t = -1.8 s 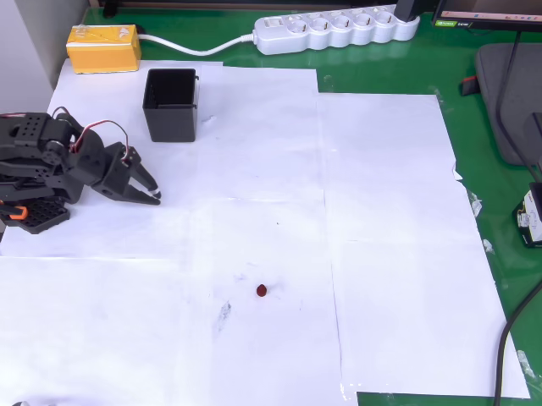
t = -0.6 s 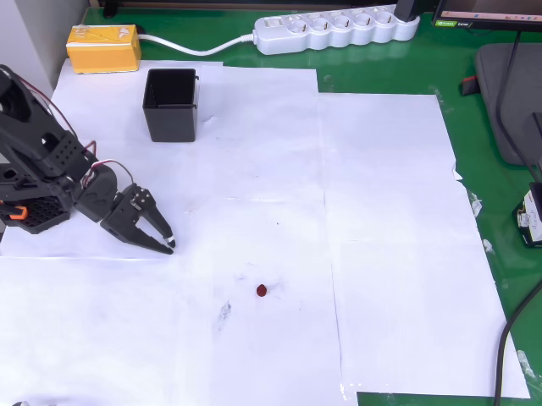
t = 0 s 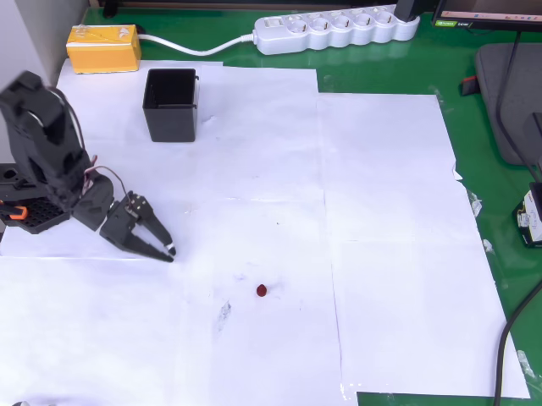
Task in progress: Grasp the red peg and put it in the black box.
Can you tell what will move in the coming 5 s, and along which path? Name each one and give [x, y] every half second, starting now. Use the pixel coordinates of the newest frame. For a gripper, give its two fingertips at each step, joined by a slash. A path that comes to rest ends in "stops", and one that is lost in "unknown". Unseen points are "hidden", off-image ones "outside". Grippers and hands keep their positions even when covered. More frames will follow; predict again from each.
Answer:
black robot gripper: [173, 261]/[174, 254] [181, 262]/[182, 255] [195, 264]/[197, 256] [209, 268]/[217, 250] [216, 274]/[231, 244] [232, 282]/[246, 252] [242, 289]/[256, 258] [252, 295]/[266, 264] [260, 300]/[274, 269] [261, 300]/[275, 269] [262, 299]/[272, 276]

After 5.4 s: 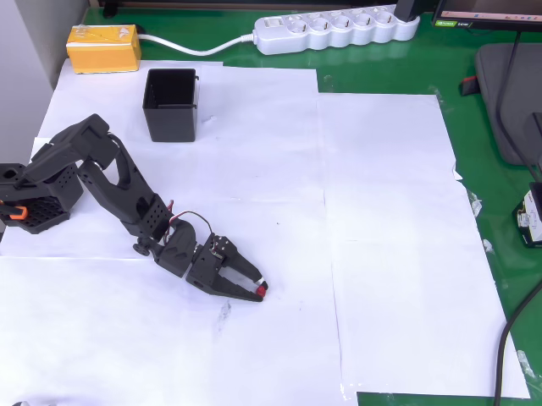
red peg: [261, 292] [260, 288] [265, 280] [301, 254] [316, 173] [300, 90] [267, 57] [234, 51] [201, 46] [178, 64] hidden
black robot gripper: [262, 299]/[267, 288] [261, 296]/[266, 283] [266, 288]/[271, 276] [302, 263]/[307, 249] [320, 182]/[321, 167] [305, 99]/[303, 84] [272, 65]/[270, 51] [238, 59]/[236, 46] [204, 54]/[203, 41] [180, 73]/[178, 60] [173, 88]/[171, 75]

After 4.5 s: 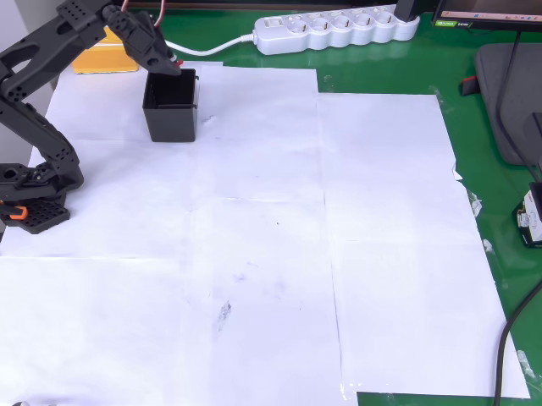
black robot gripper: [180, 73]/[178, 60] [173, 88]/[171, 75] [171, 96]/[170, 82] [179, 96]/[178, 83] [177, 125]/[178, 115] [158, 189]/[161, 181] [146, 205]/[148, 198] [135, 212]/[136, 206] [128, 210]/[130, 204] stops

